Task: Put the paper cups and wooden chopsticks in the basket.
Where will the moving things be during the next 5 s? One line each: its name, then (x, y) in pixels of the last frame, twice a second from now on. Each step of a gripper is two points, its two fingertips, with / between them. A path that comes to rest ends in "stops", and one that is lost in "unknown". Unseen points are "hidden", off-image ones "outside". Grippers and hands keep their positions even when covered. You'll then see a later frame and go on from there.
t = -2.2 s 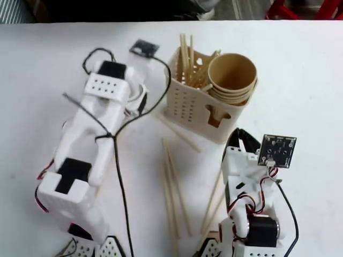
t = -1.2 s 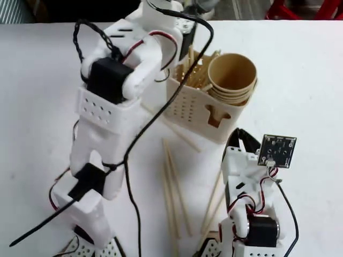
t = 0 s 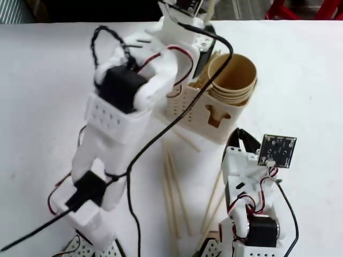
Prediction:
wooden chopstick: (203, 35) (181, 36) (154, 49) (129, 67) (148, 51) (170, 41) (185, 43) (191, 65) (193, 74) stops
left gripper: (203, 25)/(210, 25) (178, 33)/(186, 36) (151, 54)/(160, 57) (124, 82)/(135, 86) (146, 65)/(156, 69) (167, 45)/(176, 48) (170, 38)/(181, 41) (146, 49)/(165, 53) (103, 72)/(117, 74) (71, 105)/(78, 105) (65, 124)/(71, 123)
right gripper: (236, 128)/(241, 128) (236, 128)/(241, 128) (236, 128)/(241, 128) (236, 128)/(241, 128) (236, 128)/(241, 128) (236, 128)/(241, 128) (236, 128)/(241, 128) (236, 128)/(241, 128) (235, 123)/(241, 122) (211, 125)/(216, 124) (183, 148)/(190, 145)

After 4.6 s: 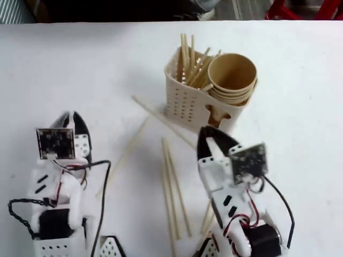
wooden chopstick: (178, 187) (178, 187) (178, 187) (178, 187) (185, 184) (192, 181) hidden hidden (147, 179) stops
wooden chopstick: (169, 213) (169, 213) (169, 213) (169, 213) (174, 210) (176, 208) (168, 208) stops
left gripper: (68, 112)/(75, 111) (65, 127)/(70, 126) stops
right gripper: (203, 127)/(208, 126) (178, 154)/(185, 149) (162, 168)/(173, 160) (159, 172)/(174, 164) (161, 172)/(171, 166) (162, 166)/(167, 163) (158, 140)/(163, 138) (154, 98)/(160, 95) (173, 58)/(179, 56) (155, 143)/(165, 138) (153, 167)/(167, 159)

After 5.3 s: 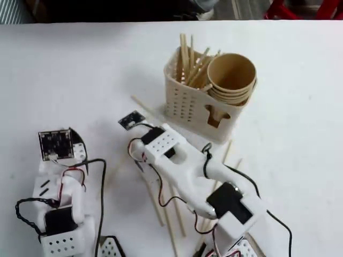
wooden chopstick: (171, 187) (174, 186) (171, 172) (177, 111) (182, 49) (182, 55) (181, 63) (180, 65) (179, 66) (178, 71) (177, 77)
wooden chopstick: (165, 208) (177, 204) (178, 198) stops
right gripper: (152, 171)/(168, 163) (162, 166)/(167, 163) (159, 151)/(163, 148) (167, 90)/(175, 87) (175, 28)/(186, 26) (184, 31)/(200, 27) (186, 83)/(202, 77) (191, 136)/(206, 130) (211, 157)/(227, 154) (222, 159)/(237, 161) (230, 162)/(243, 167)

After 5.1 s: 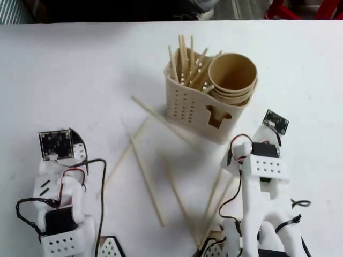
wooden chopstick: (220, 203) (220, 203) (219, 202) (216, 196) (229, 184) (242, 171) (257, 155) (285, 111) (251, 84) (217, 56) hidden
wooden chopstick: (216, 186) (216, 186) (216, 186) (219, 183) (224, 181) (229, 179) stops
right gripper: (232, 163)/(244, 168) (229, 165)/(242, 171) (229, 168)/(240, 173) (231, 163)/(236, 165) (249, 155)/(254, 158) (267, 147)/(272, 150) (284, 128)/(288, 132) (325, 81)/(330, 85) (278, 49)/(284, 52) (231, 18)/(238, 19) (210, 9)/(229, 8)

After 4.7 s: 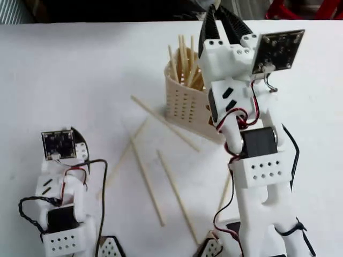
wooden chopstick: (204, 46) hidden (196, 95) stops
wooden chopstick: (229, 179) (229, 179) (229, 179) (229, 179) (229, 179) (229, 179) (229, 179) (229, 177) (250, 164) (274, 128) (296, 86)
right gripper: (212, 5)/(220, 5) (220, 22)/(241, 21) (261, 83)/(275, 85) (250, 150)/(264, 154) (239, 159)/(253, 163) (234, 158)/(248, 162) (234, 156)/(245, 159) (239, 152)/(245, 155) (265, 139)/(270, 143) (294, 101)/(299, 104) (322, 57)/(327, 59)

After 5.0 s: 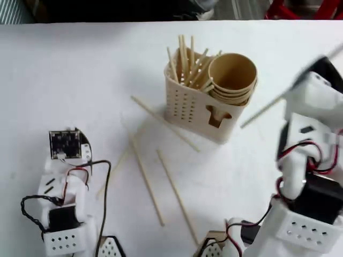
wooden chopstick: (178, 198) (178, 198) (178, 198) (178, 198) (178, 198) (178, 198) (178, 198) (180, 197) (173, 182) (173, 172) (182, 171)
wooden chopstick: (296, 86) (229, 33) (205, 29) (191, 45) (177, 75) stops
left gripper: (69, 128)/(76, 127) (69, 128)/(76, 127) (69, 128)/(76, 127) (69, 128)/(76, 127) (69, 128)/(76, 127) (69, 128)/(76, 127) (69, 128)/(76, 127) (69, 128)/(76, 127) (69, 128)/(76, 127) (75, 129)/(82, 129) (84, 131)/(92, 131)
right gripper: (322, 57)/(327, 59) (244, 9)/(250, 10) (208, 10)/(216, 10) (187, 36)/(198, 34) (168, 80)/(188, 75) (158, 147)/(173, 139) (157, 165)/(170, 157) (162, 167)/(170, 163) (160, 156)/(165, 153) (164, 147)/(169, 145) (176, 142)/(181, 141)

